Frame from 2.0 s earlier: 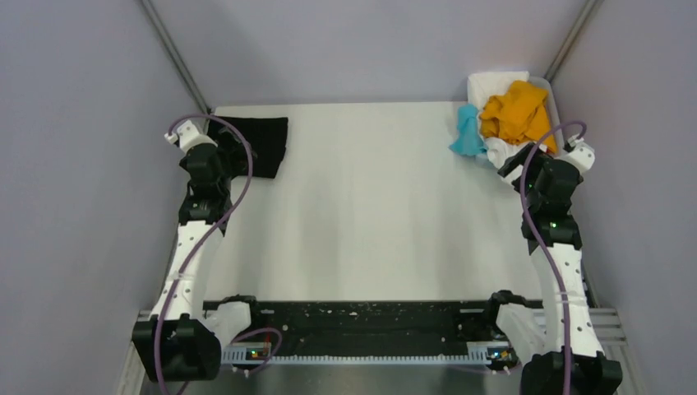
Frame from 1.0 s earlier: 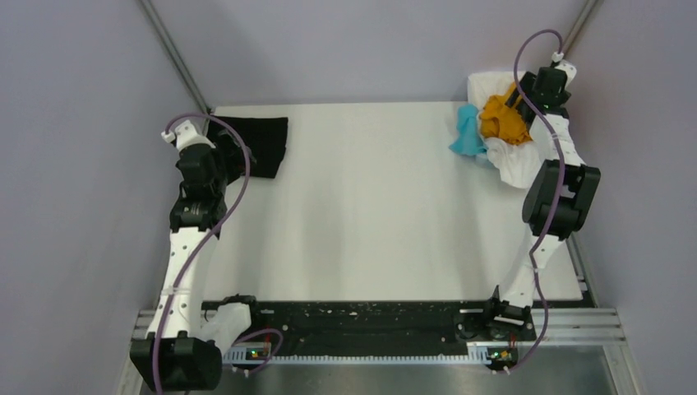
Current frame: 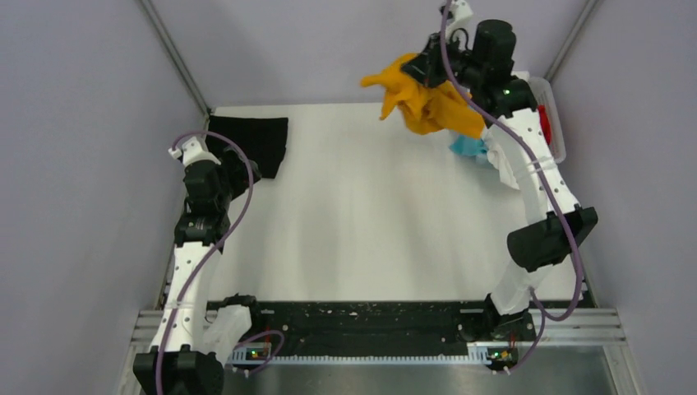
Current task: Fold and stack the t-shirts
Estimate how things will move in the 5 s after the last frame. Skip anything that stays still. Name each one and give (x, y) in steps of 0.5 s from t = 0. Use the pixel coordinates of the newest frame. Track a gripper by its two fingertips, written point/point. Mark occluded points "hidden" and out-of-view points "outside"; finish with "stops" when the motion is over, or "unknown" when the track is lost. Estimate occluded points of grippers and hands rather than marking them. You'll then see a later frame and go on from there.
orange t-shirt: (431, 98) (342, 154) (362, 223) (362, 223) (362, 223) (356, 220) (346, 216) (337, 173) (333, 109) (336, 134) (354, 179)
robot's left gripper: (227, 181)/(253, 163) (215, 195)/(240, 173) (250, 221)/(273, 201) (282, 226)/(306, 210) (297, 208)/(312, 198) (313, 199)/(313, 199) (302, 188)/(302, 188) (265, 103)/(265, 103) (192, 60)/(192, 60) (164, 66)/(164, 66) (248, 54)/(248, 54)
robot's right gripper: (405, 66)/(405, 65) (385, 139)/(394, 133) (416, 181)/(446, 175) (400, 226)/(429, 218) (381, 252)/(408, 240) (384, 248)/(410, 239) (401, 227)/(401, 227) (417, 125)/(417, 125) (462, 40)/(463, 39) (503, 32)/(504, 31) (458, 42)/(459, 42)

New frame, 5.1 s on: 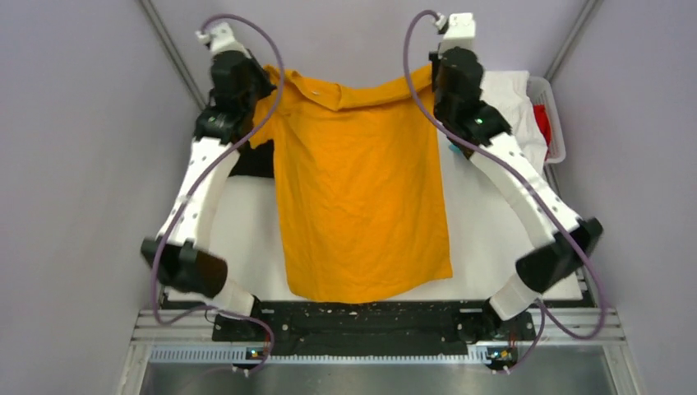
orange t-shirt: (357, 185) (374, 216) (374, 216) (374, 217) (376, 206) (387, 189) (389, 184) stops
robot's left gripper: (264, 74)/(264, 74) (285, 157)/(308, 148) (305, 155)/(329, 146) (326, 184)/(348, 175) (345, 224)/(367, 214) (373, 212)/(394, 202) (336, 188)/(363, 180) (274, 245)/(299, 232) (287, 235)/(305, 226) (298, 234)/(311, 229) (301, 242)/(309, 241)
robot's right gripper: (451, 62)/(452, 62) (426, 135)/(448, 134) (407, 181)/(438, 183) (405, 234)/(434, 240) (393, 181)/(421, 187) (373, 139)/(398, 141) (391, 138)/(418, 140) (424, 176)/(454, 182) (435, 193)/(466, 199) (450, 191)/(482, 199) (455, 197)/(488, 206)

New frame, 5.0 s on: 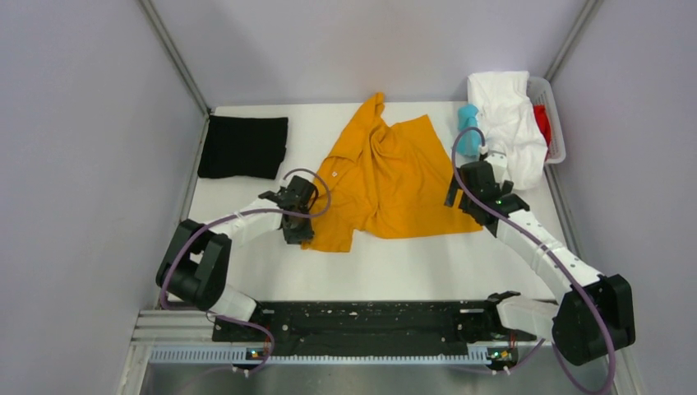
orange t-shirt: (389, 182) (388, 183) (386, 183) (386, 183) (384, 181) (382, 177) (371, 151) (355, 174) (354, 215) (364, 232) (362, 230)
robot's left gripper: (302, 243)/(309, 241) (301, 246)/(301, 246) (298, 249)/(298, 249) (298, 249)/(298, 249) (295, 248)/(295, 248) (298, 215)/(298, 215) (249, 117)/(249, 117) (115, 91)/(115, 91) (204, 68)/(204, 68) (291, 141)/(291, 141) (299, 135)/(303, 134)
robot's right gripper: (455, 197)/(488, 206) (471, 219)/(503, 233) (464, 225)/(491, 238) (460, 221)/(481, 231) (468, 223)/(471, 225) (471, 204)/(471, 205) (513, 111)/(514, 111) (586, 89)/(586, 89) (521, 109)/(522, 109) (455, 171)/(455, 171) (449, 158)/(449, 159)

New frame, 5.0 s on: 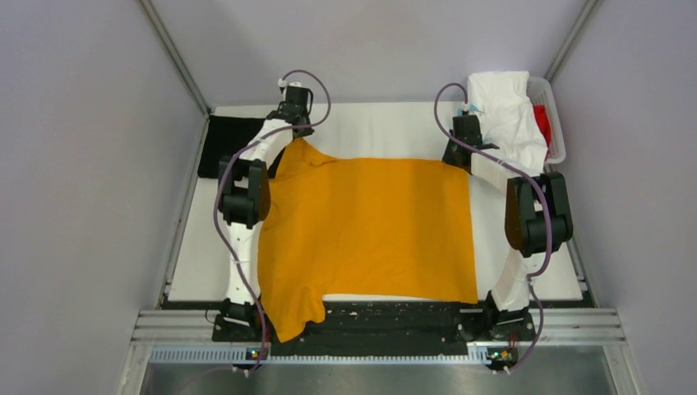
orange t-shirt: (362, 230) (362, 230) (362, 230) (362, 230) (362, 229) (362, 227) (362, 227) (365, 223) (368, 206) (369, 194) (369, 194)
robot's left gripper: (298, 133)/(305, 132) (292, 149)/(317, 141) (306, 165)/(328, 154) (311, 163)/(327, 153) (318, 145)/(332, 136) (318, 116)/(339, 105) (306, 151)/(331, 141) (312, 169)/(336, 159) (319, 147)/(341, 135) (324, 137)/(344, 125) (305, 165)/(334, 156)
robot's right gripper: (450, 158)/(450, 158) (432, 156)/(459, 163) (419, 194)/(446, 198) (421, 196)/(448, 200) (423, 196)/(450, 200) (425, 195)/(453, 199) (423, 182)/(451, 187) (421, 172)/(448, 177) (426, 157)/(452, 162) (425, 152)/(452, 155) (418, 164)/(448, 166)

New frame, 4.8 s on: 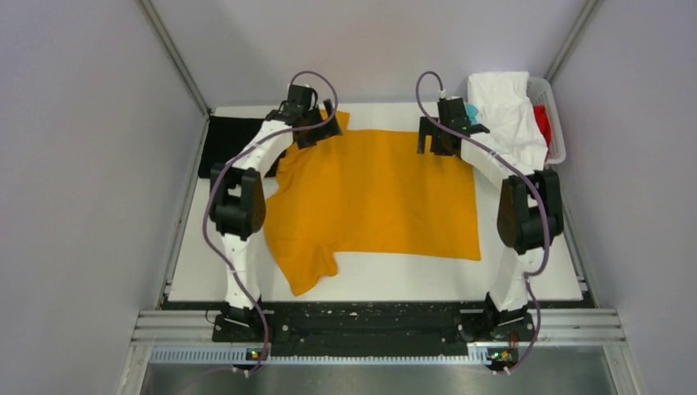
robot's left gripper: (317, 143)/(341, 133) (286, 245)/(316, 237) (280, 293)/(300, 285) (294, 289)/(302, 286) (300, 287)/(300, 287) (300, 293)/(300, 293) (300, 298)/(300, 298) (302, 301)/(302, 301) (304, 294)/(304, 294) (319, 244)/(319, 244) (310, 198)/(310, 198)
robot's right gripper: (420, 150)/(449, 152) (432, 198)/(463, 205) (442, 204)/(472, 216) (445, 204)/(474, 217) (463, 228)/(490, 247) (469, 252)/(479, 261) (480, 258)/(480, 258) (477, 256)/(485, 264) (480, 252)/(480, 252) (477, 231)/(477, 231) (477, 204)/(477, 204)

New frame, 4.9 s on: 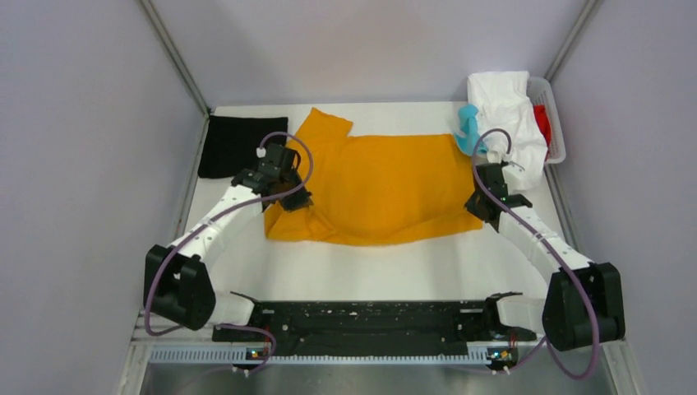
orange t-shirt: (372, 185) (372, 180) (372, 178) (372, 178) (372, 184) (368, 218) (368, 225) stops
robot's left gripper: (311, 203)/(311, 203) (306, 180)/(306, 180) (295, 175)/(314, 164) (291, 195)/(315, 180) (295, 211)/(317, 194) (286, 259)/(307, 238) (289, 266)/(308, 244) (305, 257)/(324, 236) (310, 246)/(331, 228) (317, 236)/(339, 219) (325, 211)/(348, 197)
robot's right gripper: (476, 207)/(476, 207) (480, 192)/(480, 192) (476, 184)/(478, 186) (455, 176)/(482, 190) (424, 200)/(451, 209) (432, 244)/(458, 257) (434, 243)/(461, 257) (432, 238)/(459, 250) (434, 237)/(461, 250) (438, 232)/(467, 244) (445, 221)/(475, 232)

